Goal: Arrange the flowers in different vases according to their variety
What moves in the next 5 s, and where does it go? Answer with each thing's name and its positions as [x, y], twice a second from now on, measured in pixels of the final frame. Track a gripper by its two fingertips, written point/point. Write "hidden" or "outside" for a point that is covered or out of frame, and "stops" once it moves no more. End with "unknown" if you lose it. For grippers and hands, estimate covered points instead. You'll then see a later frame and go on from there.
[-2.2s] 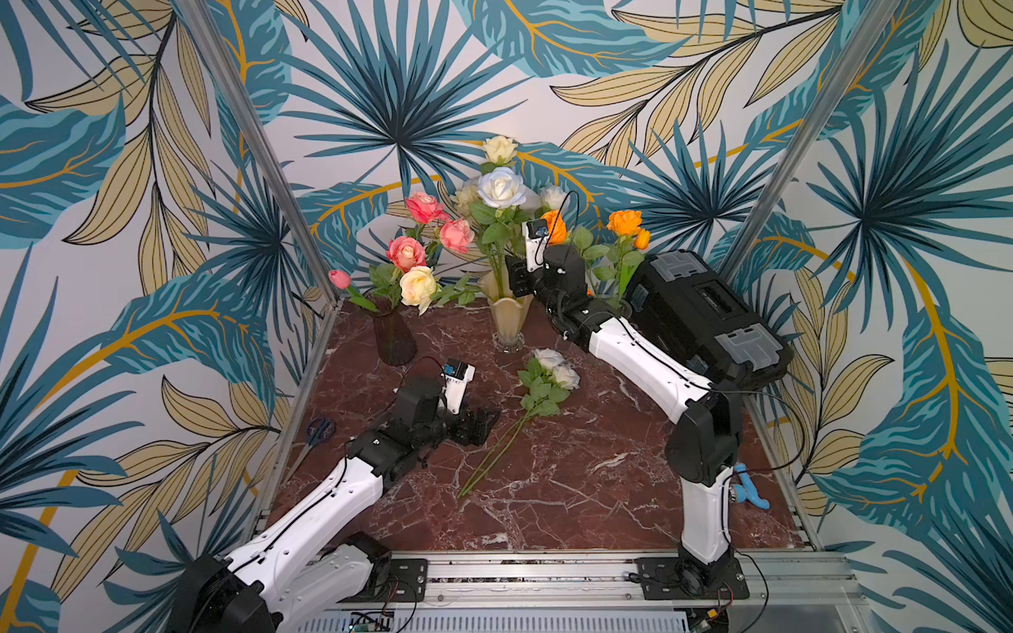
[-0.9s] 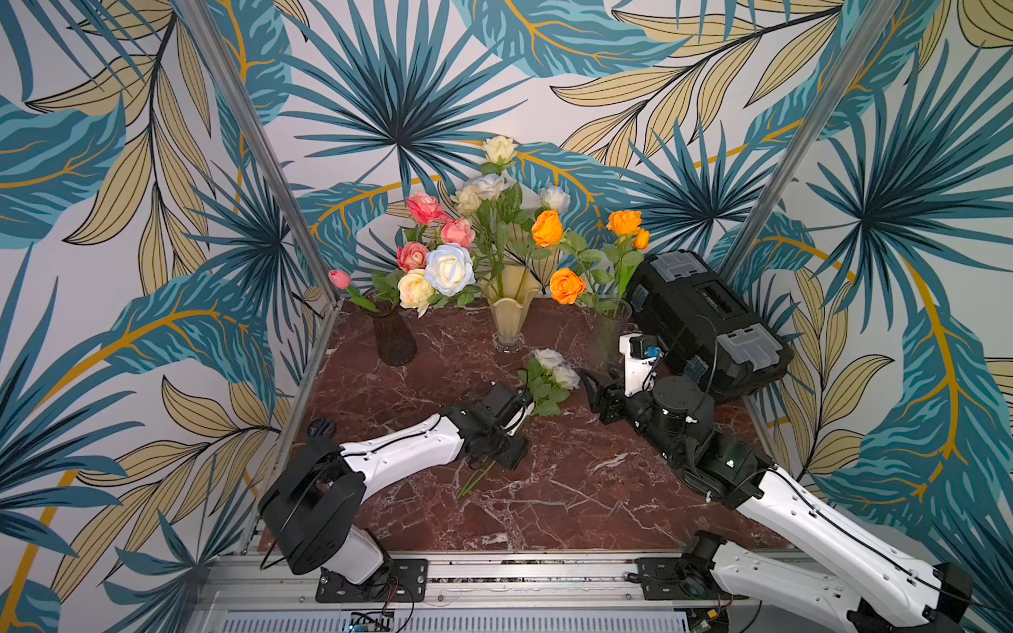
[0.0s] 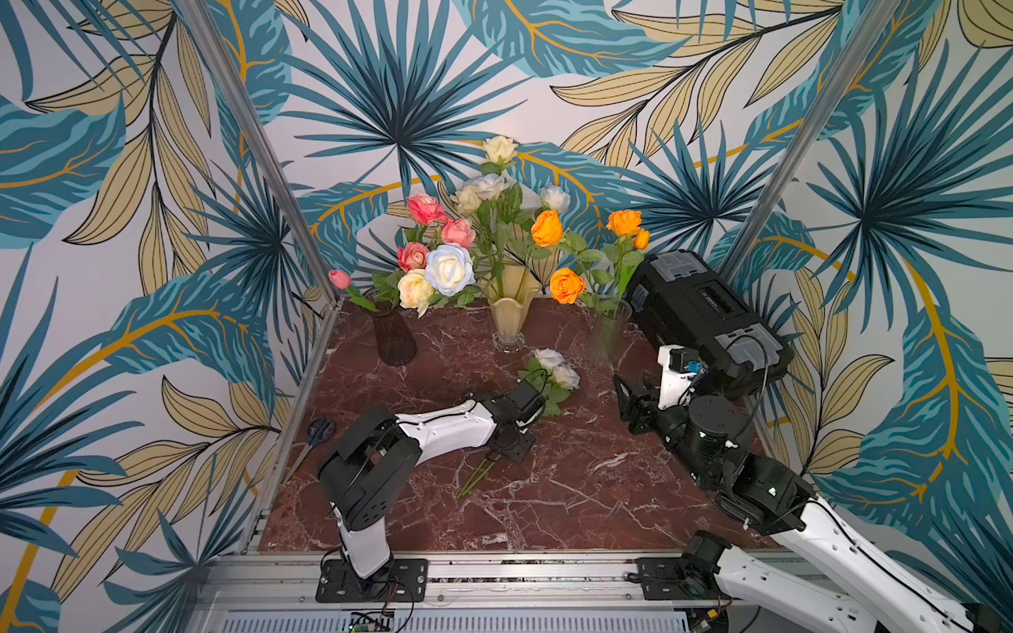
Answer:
leafy white rose: [526, 402] [526, 402] [533, 400] [544, 351] [552, 311] [558, 303] [563, 305] [568, 300] [568, 273] [548, 240] [529, 207]
robot's left gripper: [508, 442]/[524, 453] [513, 444]/[521, 450] [518, 439]/[520, 440] [527, 410]/[528, 411] [540, 389]/[541, 390] [543, 386]/[544, 388] [546, 389]/[547, 391] [545, 389]/[547, 390] [499, 385]/[533, 410] [470, 413]/[506, 430] [462, 414]/[500, 429]
robot's right gripper: [615, 376]/[641, 372] [615, 376]/[641, 371] [611, 375]/[637, 371] [589, 378]/[613, 373] [543, 379]/[561, 374] [549, 379]/[564, 372] [537, 376]/[550, 369] [539, 370]/[540, 370] [541, 334]/[543, 333] [527, 247]/[529, 246] [520, 209]/[522, 209]

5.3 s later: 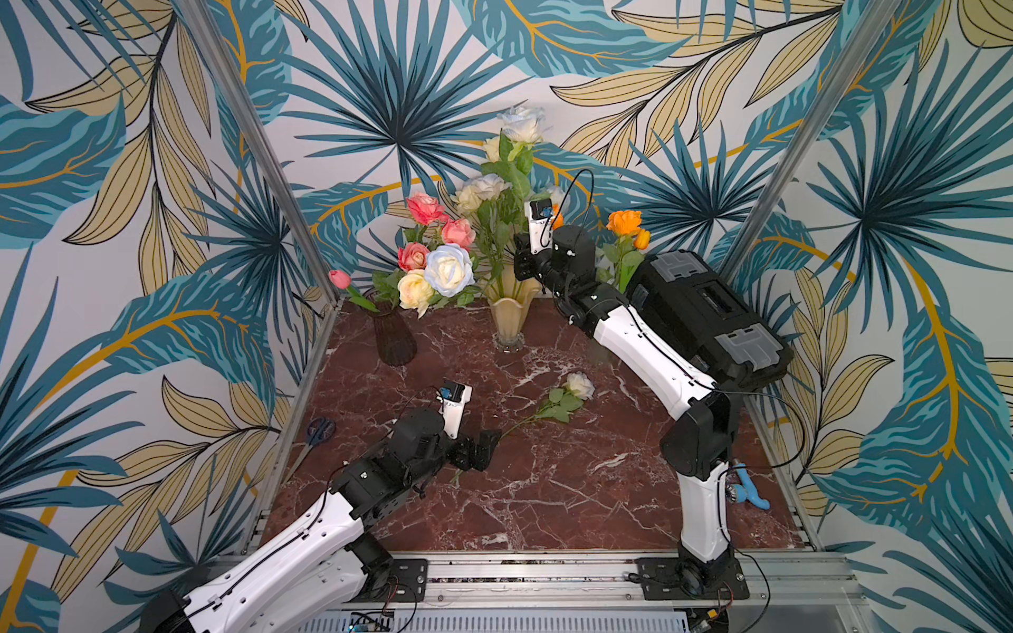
leafy white rose: [518, 187] [511, 242] [521, 242] stops
long-stemmed white rose: [543, 413] [543, 413] [543, 413] [543, 413] [543, 413] [543, 413] [540, 412] [555, 373] [571, 344] [586, 320] [593, 298]
robot's left gripper: [462, 417]/[500, 432] [465, 423]/[502, 440] [480, 431]/[513, 453] [482, 444]/[505, 463] [481, 446]/[499, 463] [485, 445]/[499, 459] [491, 451]/[493, 452] [501, 426]/[502, 427] [519, 408]/[520, 409] [536, 405]/[538, 407] [540, 404]/[541, 406]
robot's right gripper: [515, 231]/[517, 230] [507, 252]/[529, 246] [521, 292]/[546, 282] [581, 345]/[607, 338] [594, 353]/[620, 347] [596, 352]/[622, 347] [596, 351]/[622, 346] [579, 380]/[602, 373] [560, 399]/[580, 390] [541, 387]/[558, 379] [540, 374]/[547, 371]

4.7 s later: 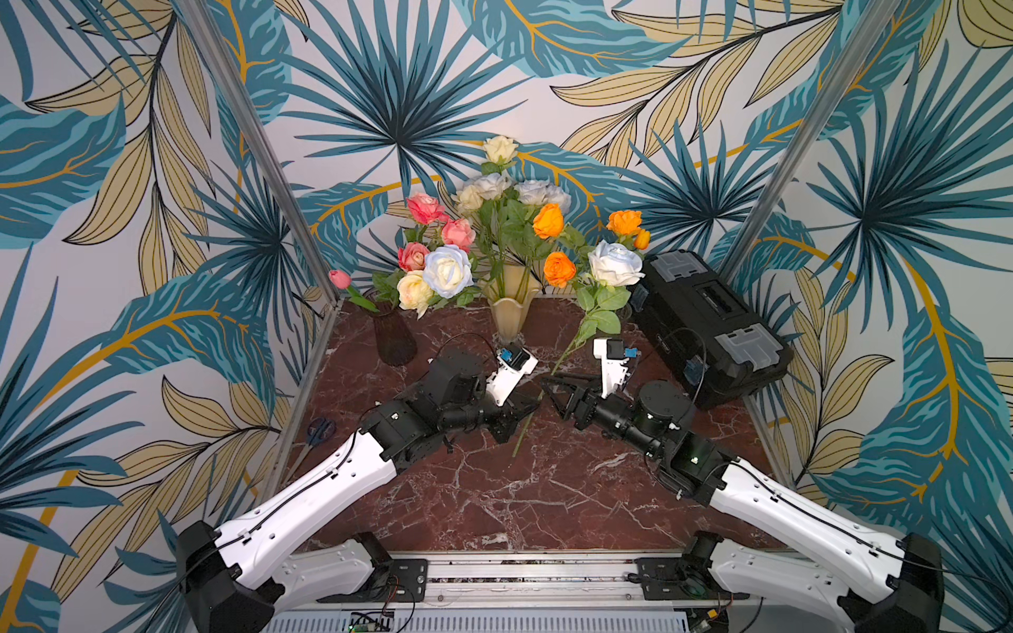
long-stemmed white rose: [592, 310] [594, 290] [595, 271] [559, 194] [527, 175] [499, 231] [480, 244] stops
robot's left gripper: [538, 404]/[539, 405] [540, 404]/[541, 405] [504, 394]/[536, 424] [472, 423]/[508, 440] [468, 421]/[505, 435] [466, 421]/[503, 434] [464, 415]/[501, 427] [442, 392]/[483, 405] [402, 383]/[445, 391] [377, 381]/[418, 382] [384, 386]/[423, 387]
robot's right gripper: [540, 380]/[555, 373] [541, 371]/[542, 371] [544, 331]/[545, 330] [530, 239]/[531, 239] [514, 210]/[516, 209] [502, 248]/[523, 242] [513, 259]/[539, 251] [565, 336]/[605, 321] [625, 367]/[669, 367] [643, 367]/[685, 372] [642, 374]/[683, 379]

